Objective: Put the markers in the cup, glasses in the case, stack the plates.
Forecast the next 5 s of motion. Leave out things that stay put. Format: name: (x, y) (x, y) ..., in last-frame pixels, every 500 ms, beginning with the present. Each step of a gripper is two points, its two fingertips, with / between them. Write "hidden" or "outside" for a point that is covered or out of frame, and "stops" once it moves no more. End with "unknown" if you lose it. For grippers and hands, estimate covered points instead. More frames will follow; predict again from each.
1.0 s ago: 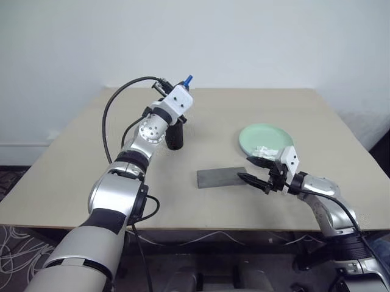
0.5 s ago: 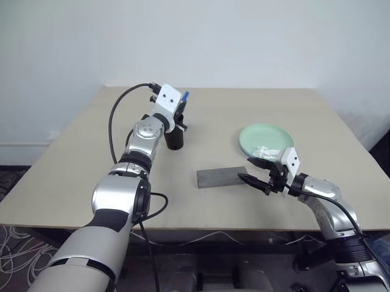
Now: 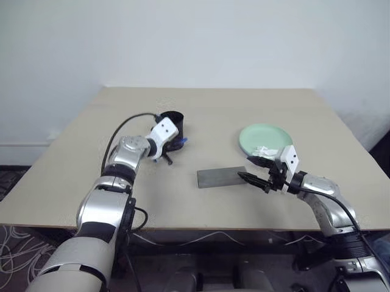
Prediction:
white marker with blue cap: (171, 150) (169, 164) (169, 164) (170, 164) (175, 161) (186, 129) (189, 109) (182, 109) (175, 109) hidden (175, 129)
left gripper: (180, 141)/(183, 144) (177, 154)/(185, 164) (173, 155)/(179, 165) (172, 158)/(177, 164) (177, 156)/(180, 161) (188, 124)/(192, 128) (189, 103)/(194, 107) (182, 101)/(188, 104) (175, 99)/(182, 102) (170, 94)/(183, 99) (165, 90)/(182, 94)

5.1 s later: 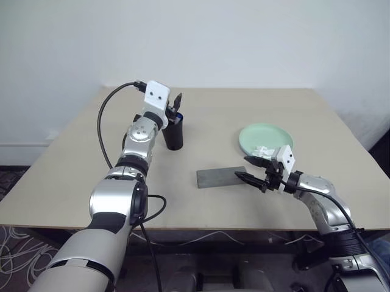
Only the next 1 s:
left gripper: (165, 89)/(182, 93) (162, 132)/(174, 140) (174, 150)/(184, 159)
right gripper: (244, 158)/(234, 173) (250, 159)/(240, 173) (274, 160)/(264, 173)

